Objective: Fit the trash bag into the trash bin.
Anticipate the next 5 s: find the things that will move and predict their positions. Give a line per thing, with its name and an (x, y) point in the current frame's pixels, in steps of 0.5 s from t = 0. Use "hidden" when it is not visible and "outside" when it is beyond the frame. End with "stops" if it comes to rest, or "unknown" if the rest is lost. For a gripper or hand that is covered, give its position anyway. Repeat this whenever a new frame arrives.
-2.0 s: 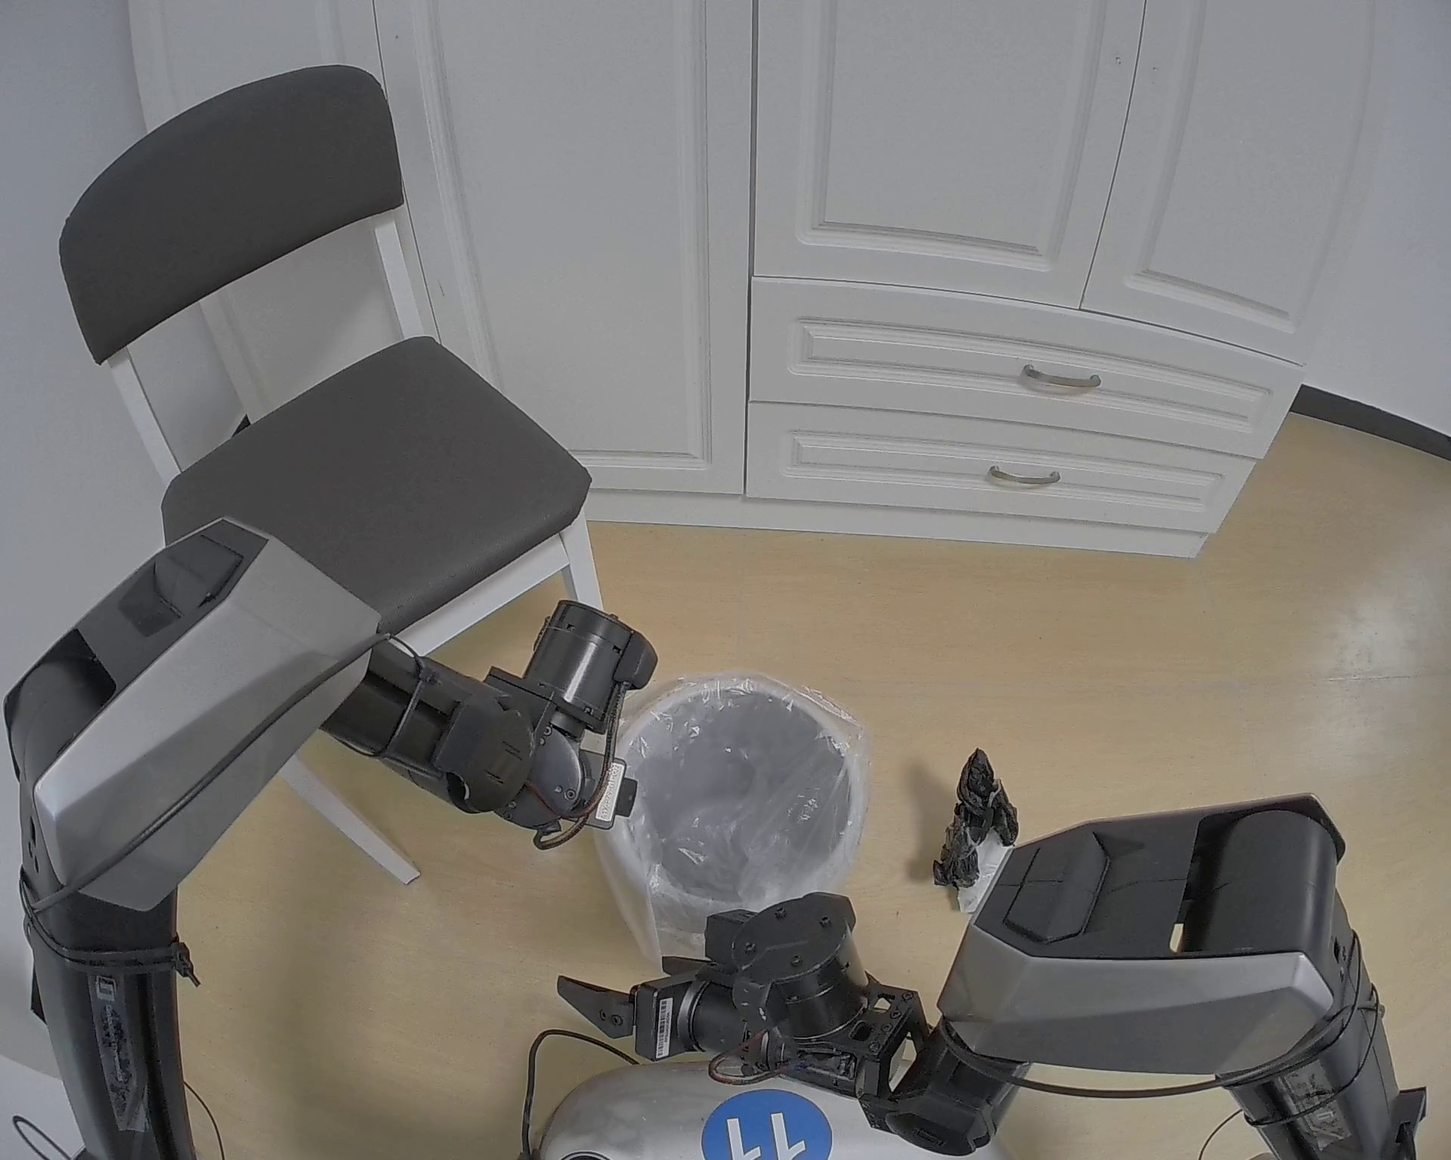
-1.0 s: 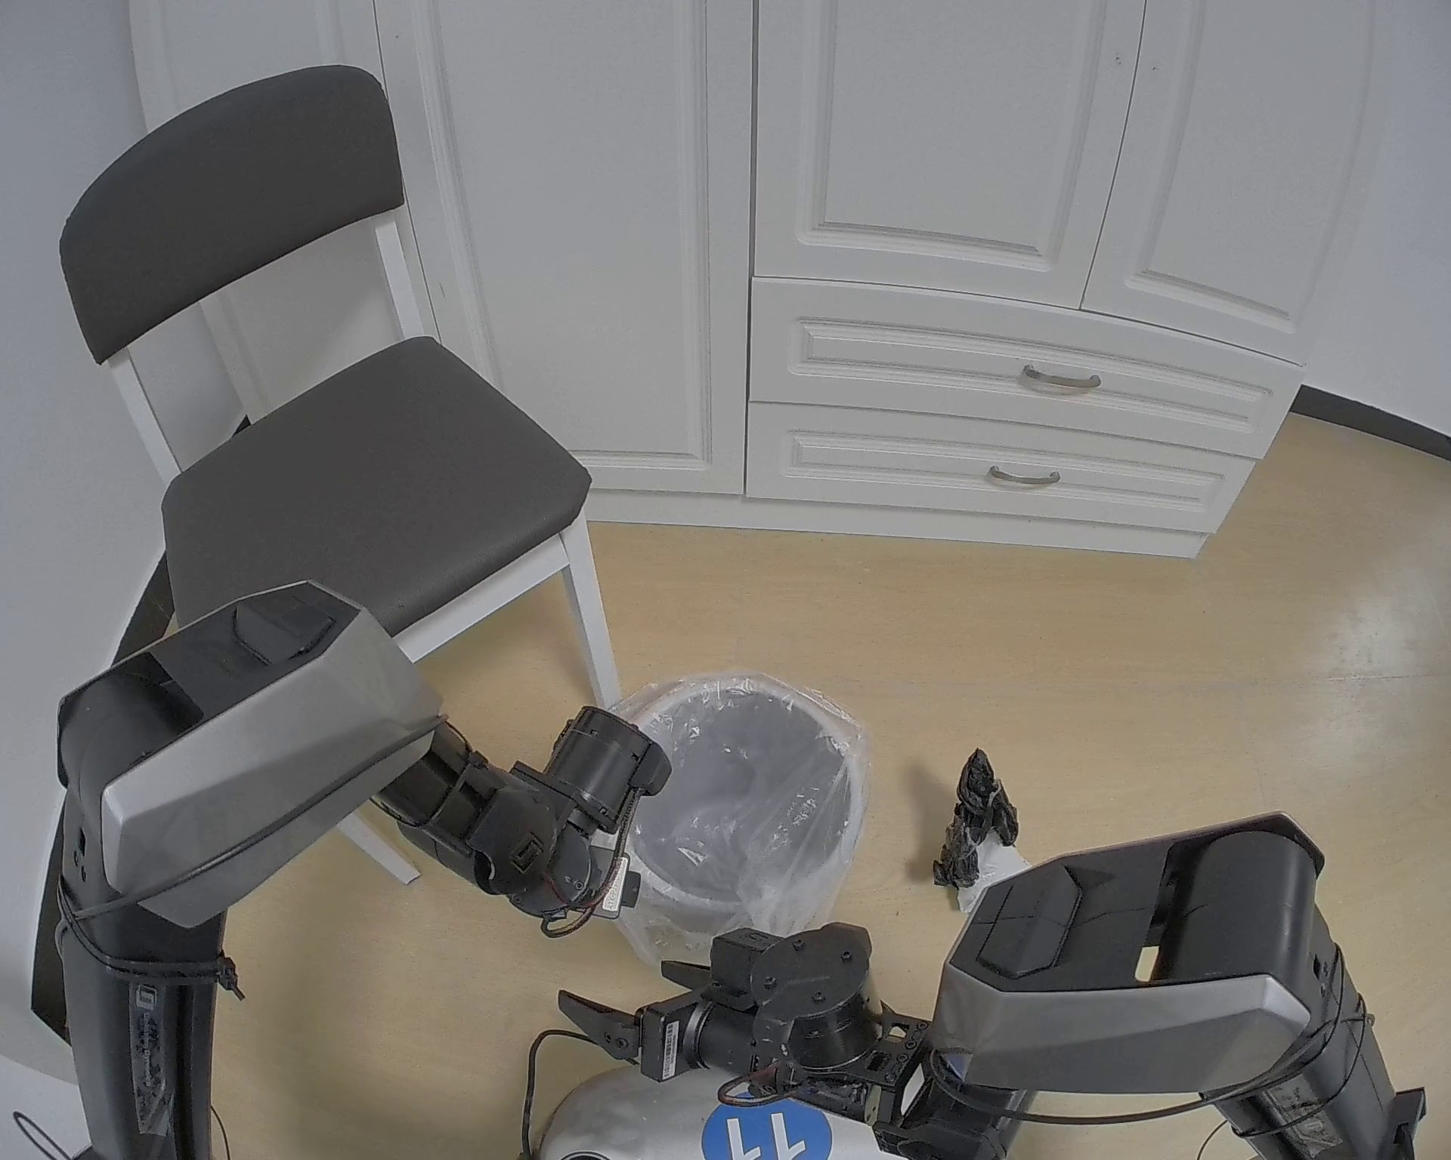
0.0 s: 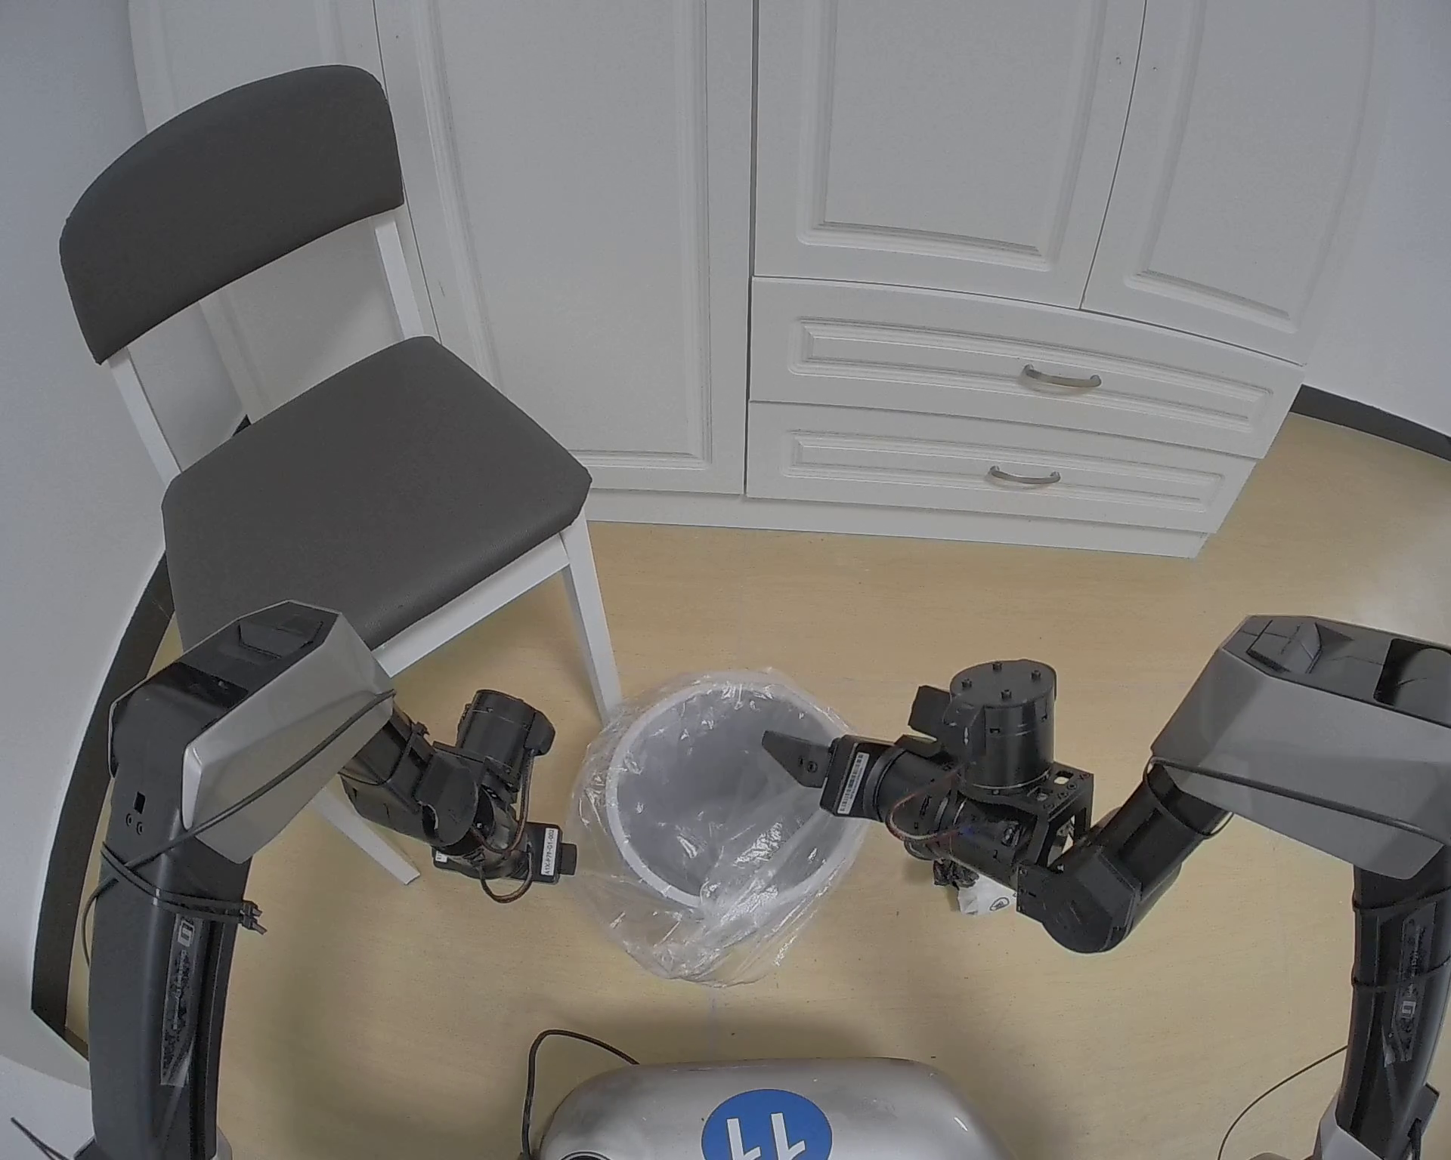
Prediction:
clear plastic trash bag: (719, 822) (719, 822) (719, 822) (719, 823) (718, 825) (715, 817) (716, 797) stops
robot's left gripper: (517, 858) (525, 870) (526, 877) (518, 880) (517, 880) (516, 874) (518, 863) (519, 864) (512, 856) (508, 848) (500, 827)
robot's right gripper: (839, 753) (856, 767) (850, 776) (873, 836) (929, 863) (920, 857) (916, 777) (909, 794) (916, 815) (923, 782) (955, 789)

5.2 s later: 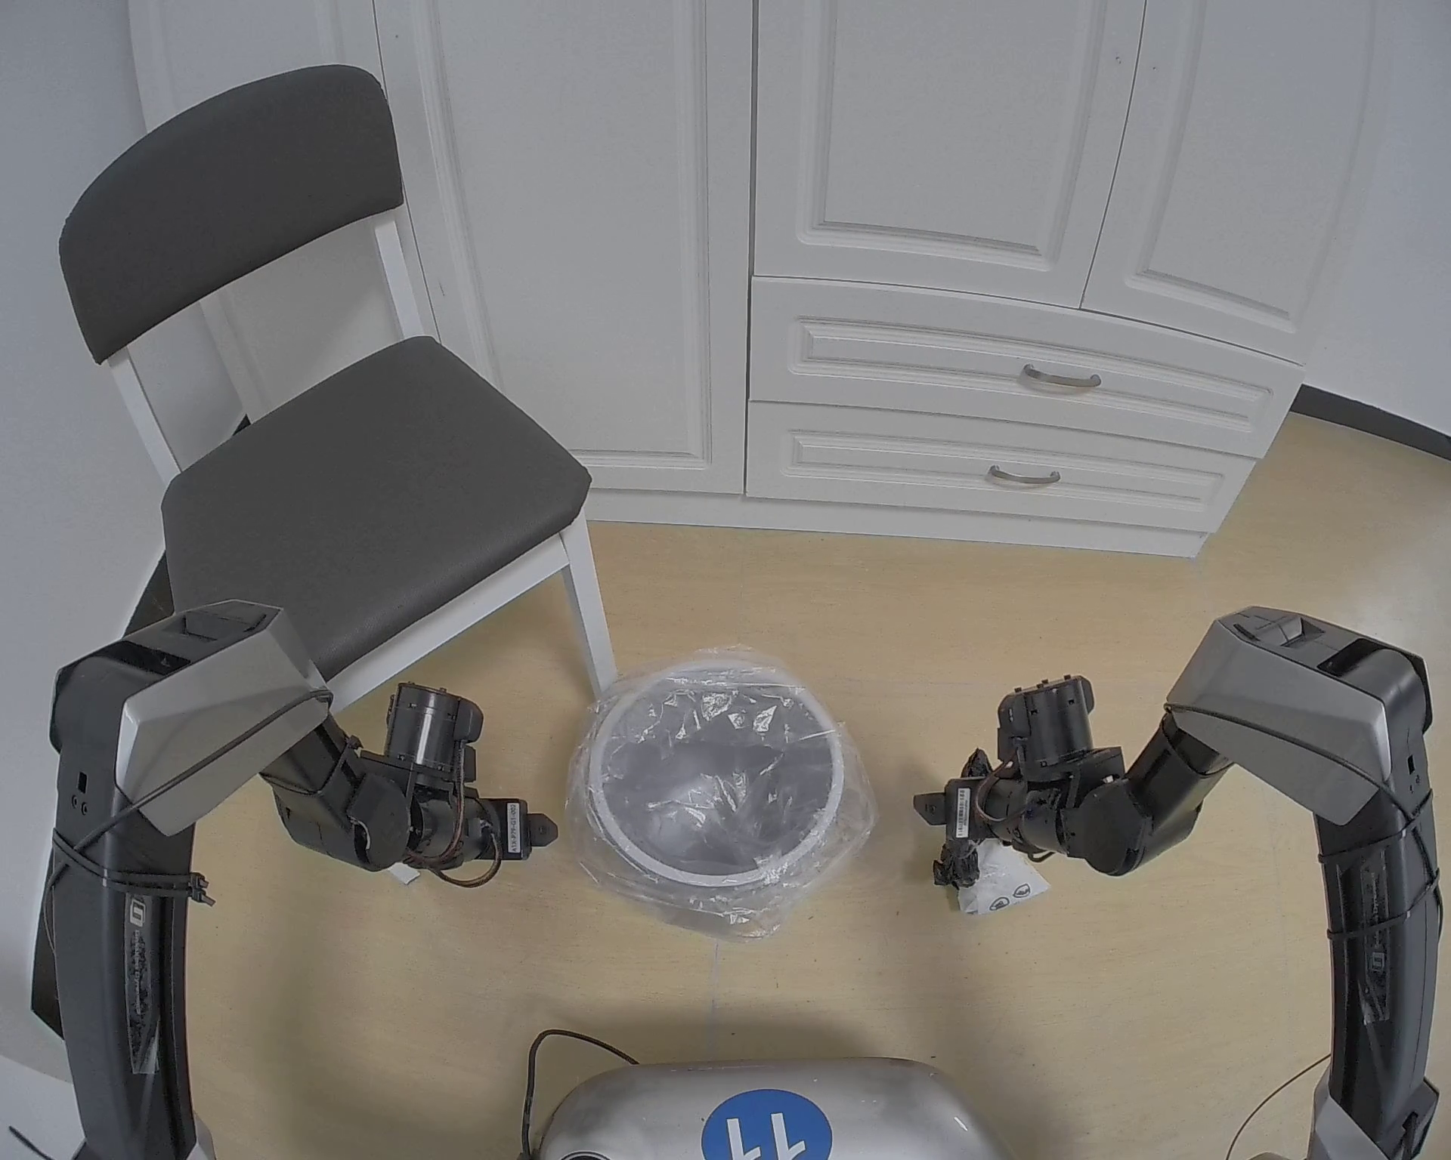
crumpled black and white wrapper: (984, 841) (984, 841) (984, 841) (984, 841) (985, 841) (986, 841) (985, 841) (988, 830) (1014, 810) (1073, 787) (1147, 743)
robot's left gripper: (496, 829) (494, 834) (495, 833) (498, 838) (500, 828) (500, 827) (499, 827) (499, 826) (494, 817) (474, 807) (448, 784)
robot's right gripper: (977, 800) (1008, 766) (988, 762) (985, 806) (986, 811) (989, 811) (988, 815) (987, 815) (1016, 789) (1074, 771) (1151, 732)

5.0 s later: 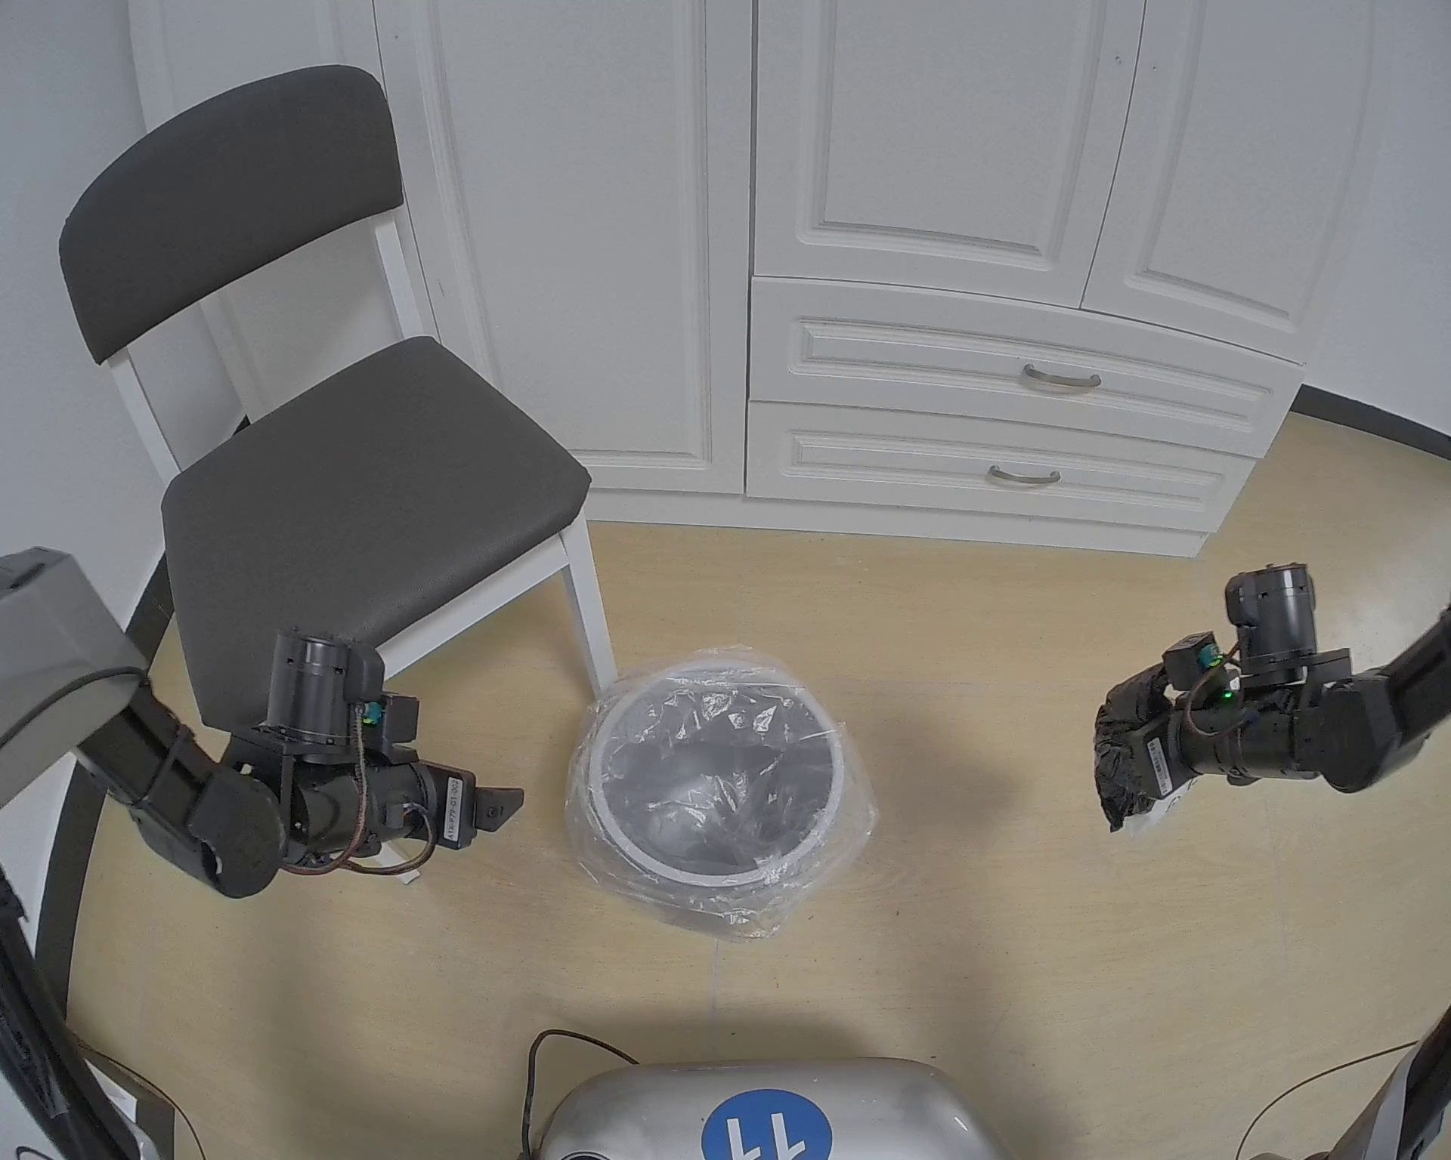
crumpled black and white wrapper: (1147, 743) (1158, 720) (1054, 578) (880, 591) (733, 646) (707, 730) (734, 784) (712, 775) (715, 786) (716, 780) (717, 762)
robot's left gripper: (448, 784) (363, 715) (250, 658) (116, 580) (57, 503) (36, 458) (37, 459) (31, 487) outside outside outside
robot's right gripper: (1151, 732) (1188, 702) (1101, 567) (917, 586) (751, 640) (737, 734) (754, 782) (734, 771) stops

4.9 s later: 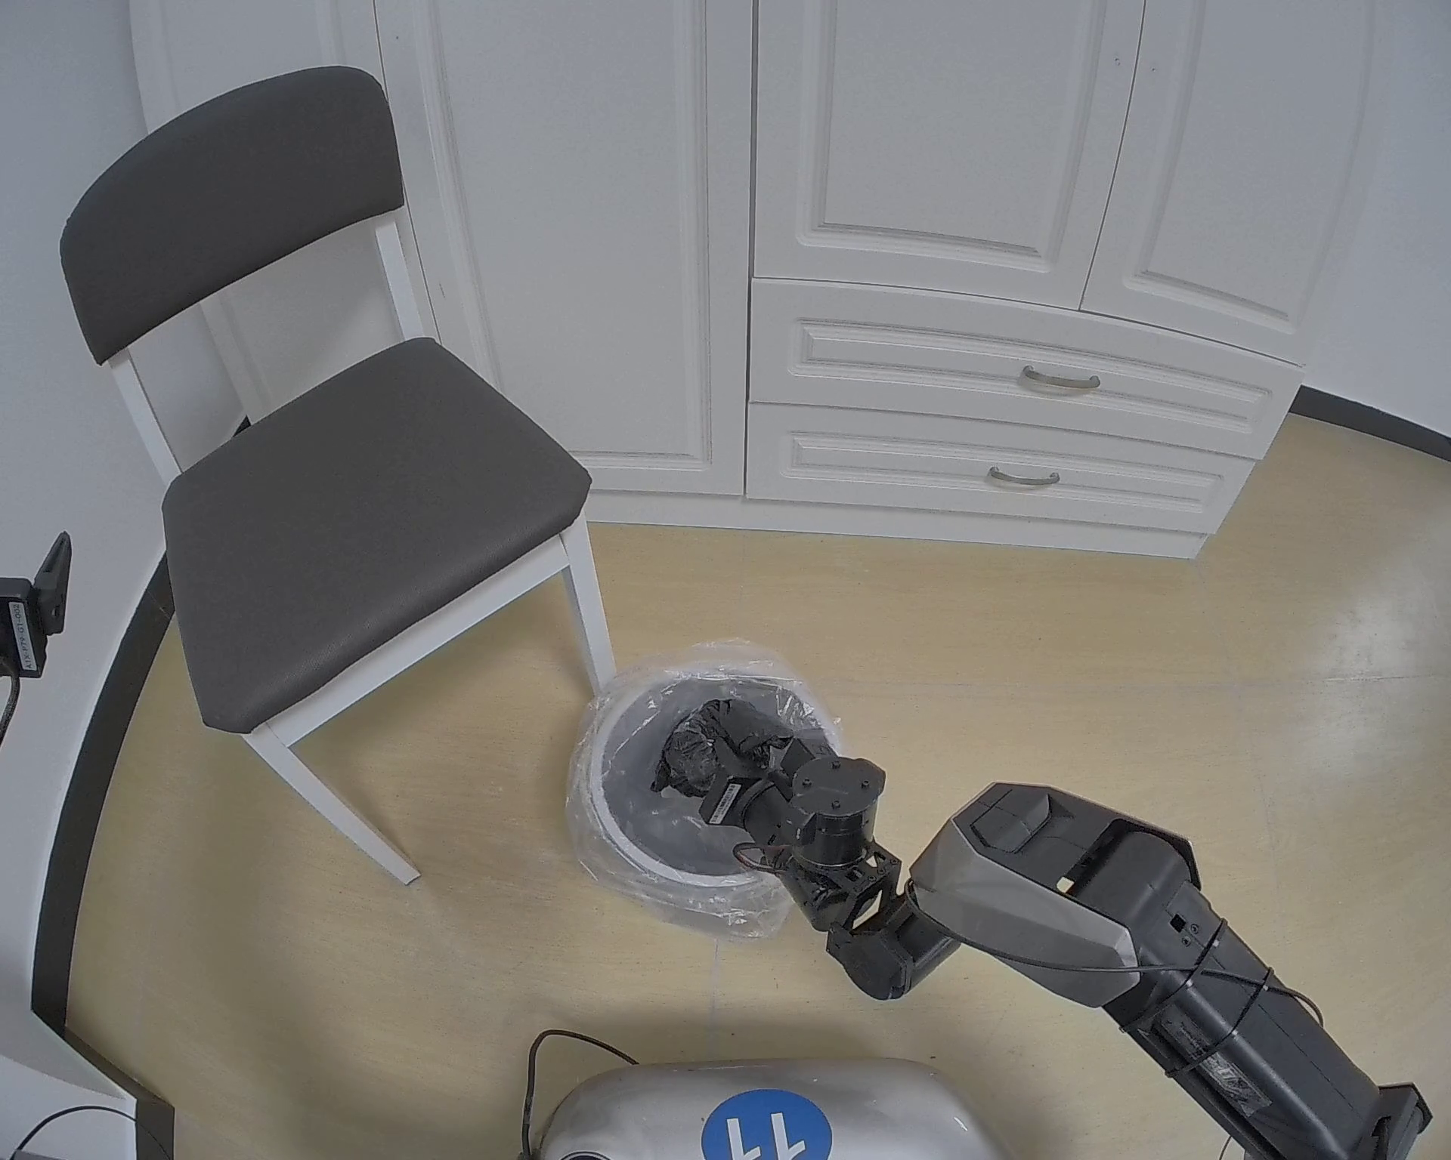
crumpled black and white wrapper: (714, 754) (728, 793) (723, 743) (729, 744) (725, 773) (732, 775) (711, 789) stops
robot's left gripper: outside outside outside (1, 570) (4, 583) stops
robot's right gripper: (737, 754) (745, 789) (745, 737) (751, 743) (745, 766) (744, 764) (743, 759) (762, 716) (832, 680) (838, 722) (827, 691)

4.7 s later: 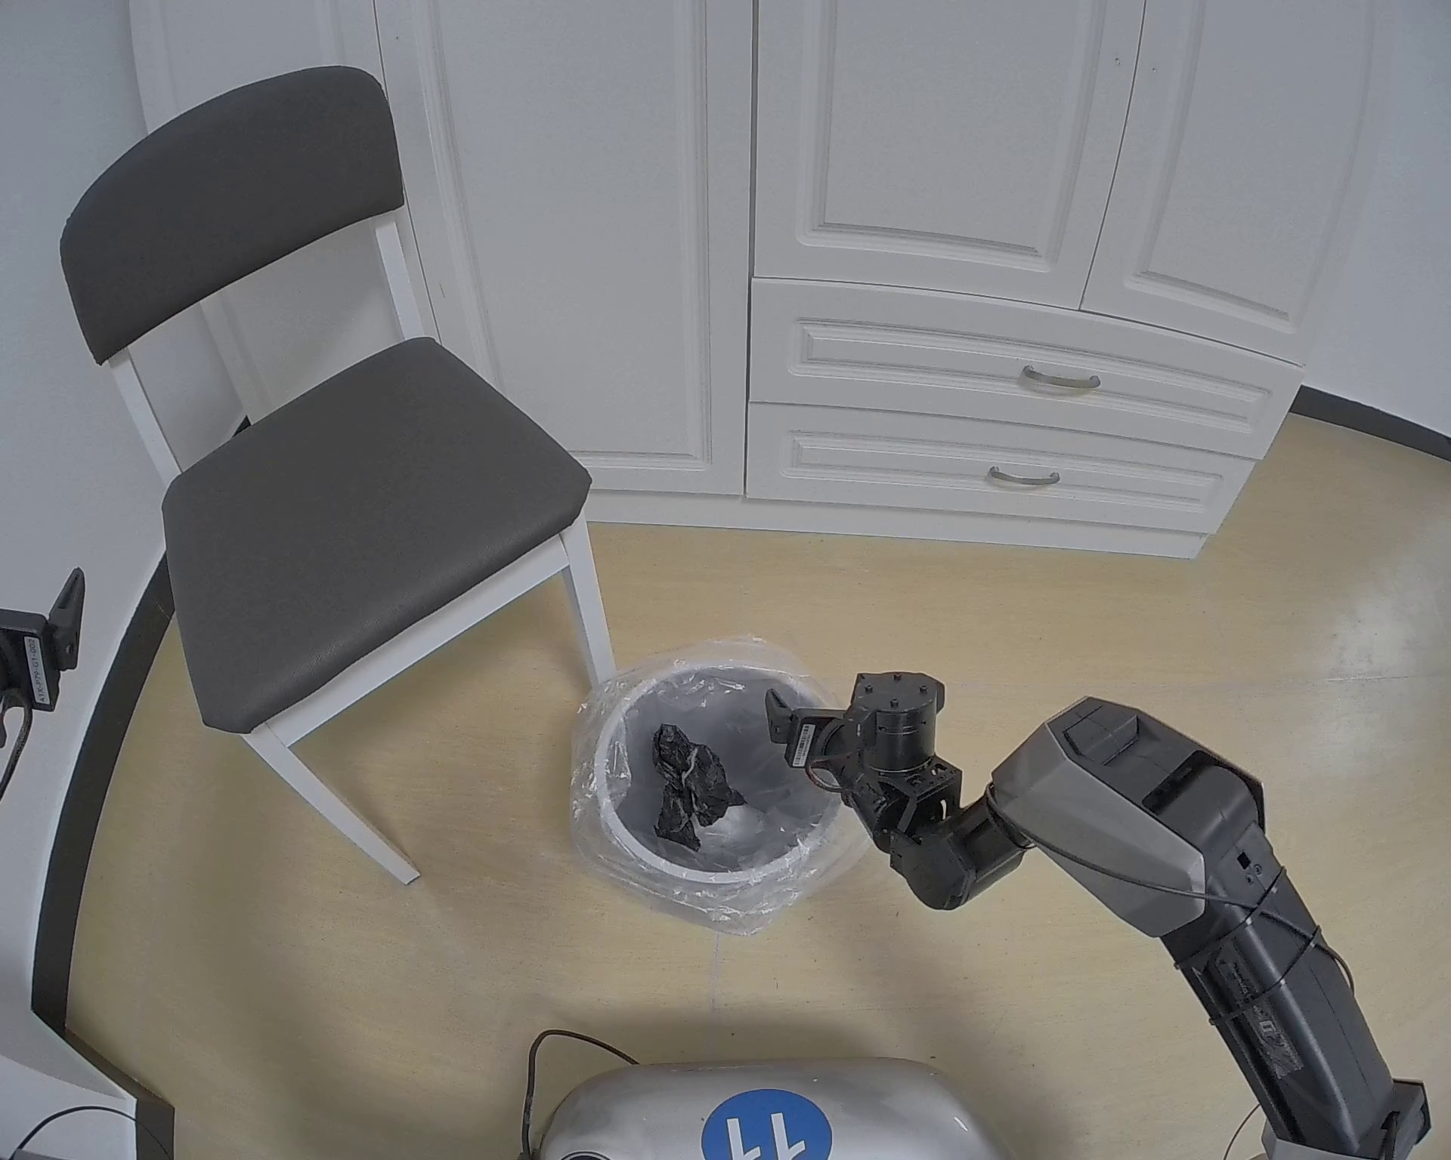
clear plastic trash bag: (721, 784) (723, 781) (726, 778) (705, 800) (685, 822) stops
round gray trash bin: (721, 770) (721, 769) (722, 768) (697, 795) (674, 819) stops
crumpled black and white wrapper: (703, 795) (704, 794) (708, 790) (689, 806) (670, 825) stops
robot's left gripper: (8, 590) (10, 590) (13, 591) (13, 592) (12, 591) (20, 596) (27, 601) (40, 615) (94, 711) (68, 856) outside
robot's right gripper: (830, 706) (830, 684) (843, 688) (855, 706) (836, 753) (832, 751) (850, 753) (917, 719) (1007, 751) (1179, 770) (1366, 801)

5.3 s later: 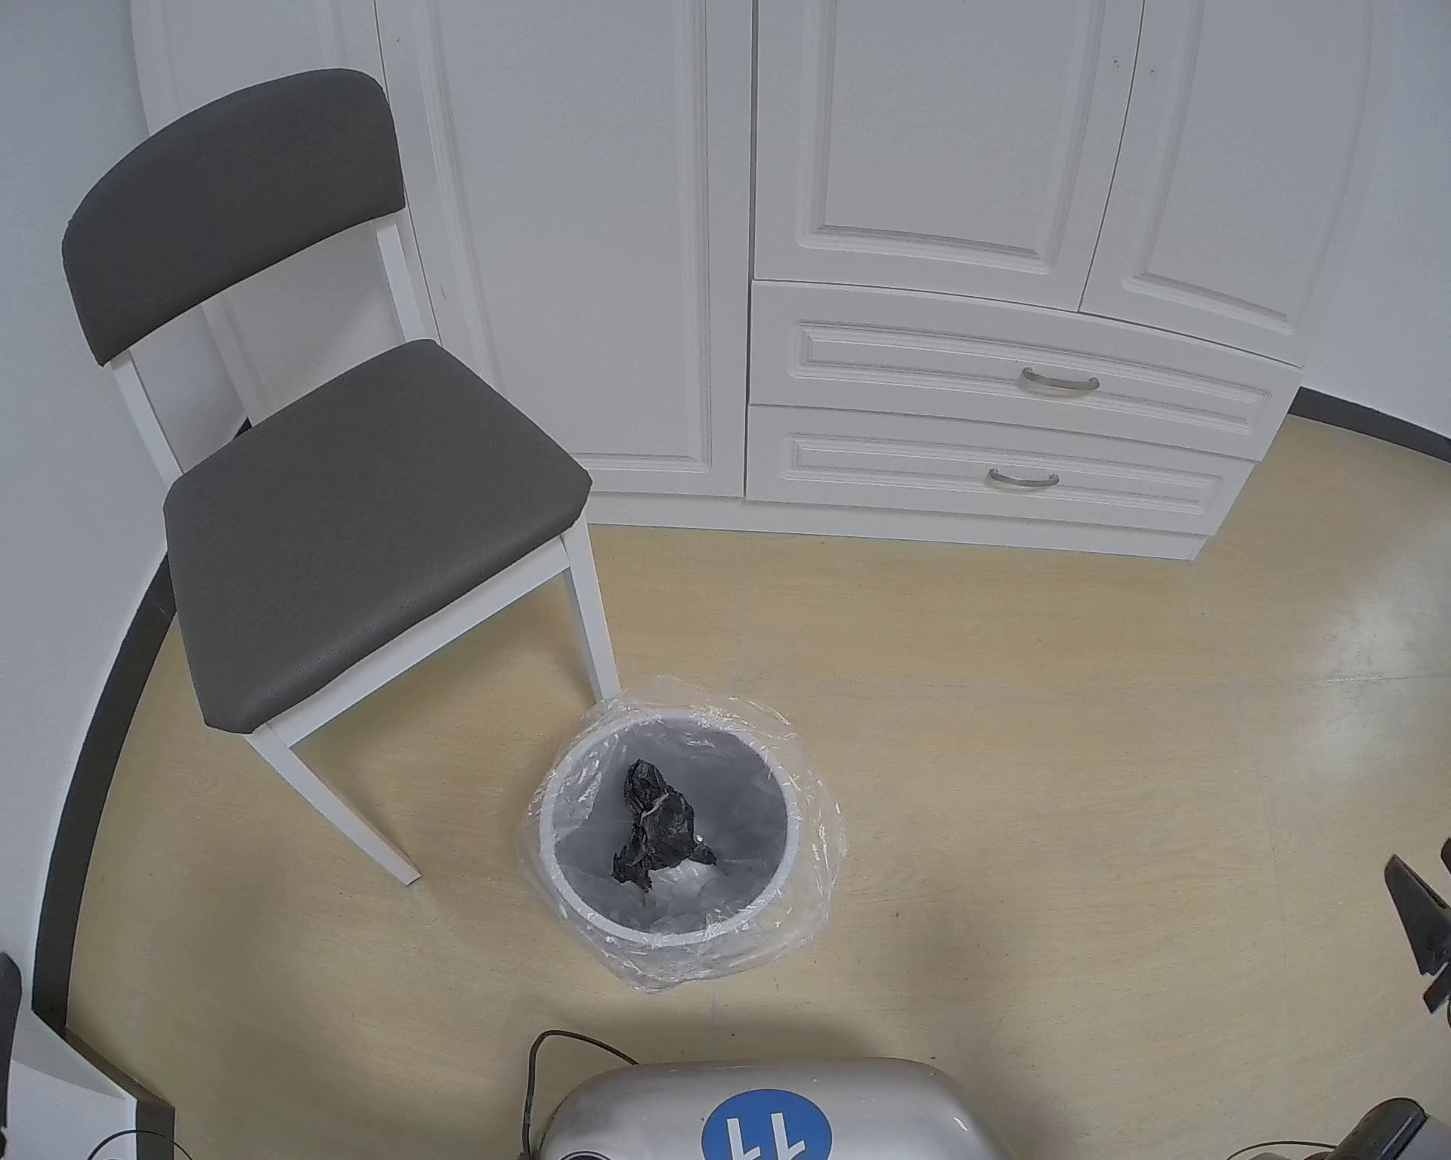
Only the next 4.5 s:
robot's left gripper: outside outside outside outside outside (108, 1078) (96, 1049) (68, 1025) (67, 1011) (109, 1030)
robot's right gripper: (1440, 875) outside outside outside (1424, 976) (1385, 1005) (1397, 988) (1416, 974) (1405, 984) (1405, 983)

